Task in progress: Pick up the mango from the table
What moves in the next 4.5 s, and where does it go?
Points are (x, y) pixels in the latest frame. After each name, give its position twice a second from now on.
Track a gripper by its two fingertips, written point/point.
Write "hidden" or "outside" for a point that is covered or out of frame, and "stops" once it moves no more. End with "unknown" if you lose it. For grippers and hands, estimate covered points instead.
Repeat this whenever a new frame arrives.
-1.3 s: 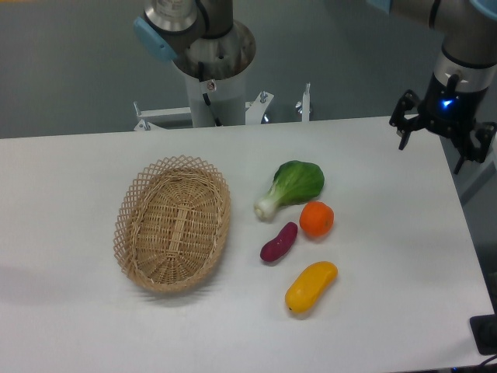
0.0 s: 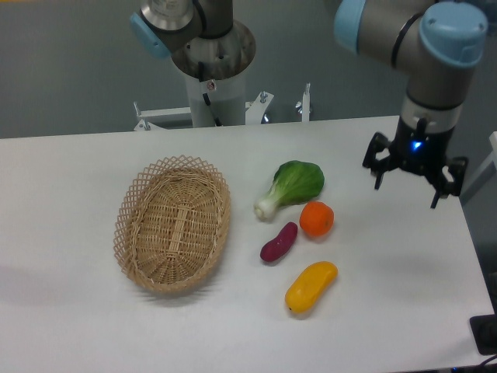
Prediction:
yellow mango: (311, 287) (311, 287) (311, 287) (311, 287) (311, 287) (311, 287) (313, 288) (327, 280) (352, 247) (385, 212)
gripper: (428, 204)/(377, 187) (392, 258)/(344, 239) (352, 288)/(310, 266) (333, 294)/(294, 272) (326, 297)/(288, 274) (323, 300)/(289, 281) (318, 298)/(297, 287) (335, 291)/(312, 280) (358, 256)/(333, 246) (391, 223)/(366, 212)

